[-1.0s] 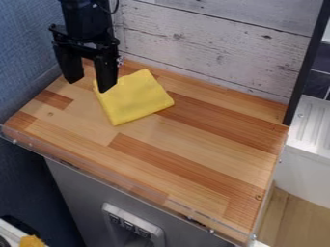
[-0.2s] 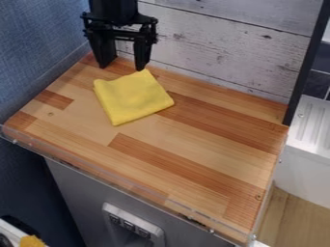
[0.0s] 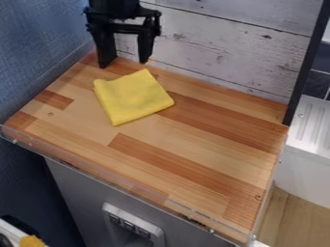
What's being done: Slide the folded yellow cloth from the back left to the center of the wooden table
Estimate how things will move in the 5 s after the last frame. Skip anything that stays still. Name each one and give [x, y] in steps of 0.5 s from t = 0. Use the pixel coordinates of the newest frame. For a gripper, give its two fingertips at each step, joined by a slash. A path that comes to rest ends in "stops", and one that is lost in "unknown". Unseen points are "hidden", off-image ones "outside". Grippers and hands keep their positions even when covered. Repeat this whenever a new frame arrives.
folded yellow cloth: [133, 96] [133, 96] [133, 96] [133, 96] [135, 96] [145, 98] [170, 103] [188, 109] [197, 119] [182, 129] [178, 131]
black robot gripper: [109, 60]/[143, 63] [123, 57]/[155, 59] [142, 74]/[155, 75] [151, 92]/[157, 93] [156, 103]/[162, 103] [167, 106]/[172, 107] [191, 114]/[197, 115] [204, 121]/[213, 123] [194, 122]/[219, 130] [142, 101]/[173, 111] [104, 88]/[137, 99]

